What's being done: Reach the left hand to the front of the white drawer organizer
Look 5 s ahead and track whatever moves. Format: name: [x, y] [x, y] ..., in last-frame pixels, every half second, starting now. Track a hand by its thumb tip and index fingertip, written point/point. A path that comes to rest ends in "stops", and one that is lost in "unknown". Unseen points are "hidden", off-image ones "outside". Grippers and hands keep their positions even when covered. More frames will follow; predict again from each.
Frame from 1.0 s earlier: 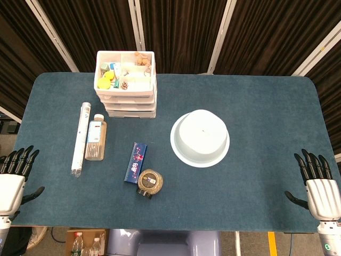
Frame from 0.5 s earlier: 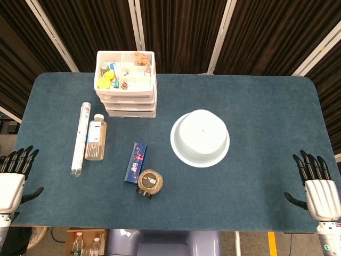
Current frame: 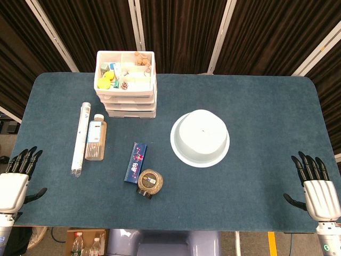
left robot hand: [47, 189]/[42, 150] [63, 154]/[61, 125] [99, 132]/[97, 110] [119, 122]/[118, 105] [124, 117]/[121, 102] [130, 115]/[129, 102] [135, 115]/[136, 102] [134, 119]/[138, 110] [127, 119]/[133, 109] [116, 110]/[121, 99] [111, 109]/[115, 101]
right robot hand: [283, 194]/[292, 156] [282, 195]/[290, 156] [282, 194]/[290, 155] [281, 194]/[289, 154] [280, 194]/[288, 154] [279, 194]/[287, 155] [279, 195]/[286, 155] stops

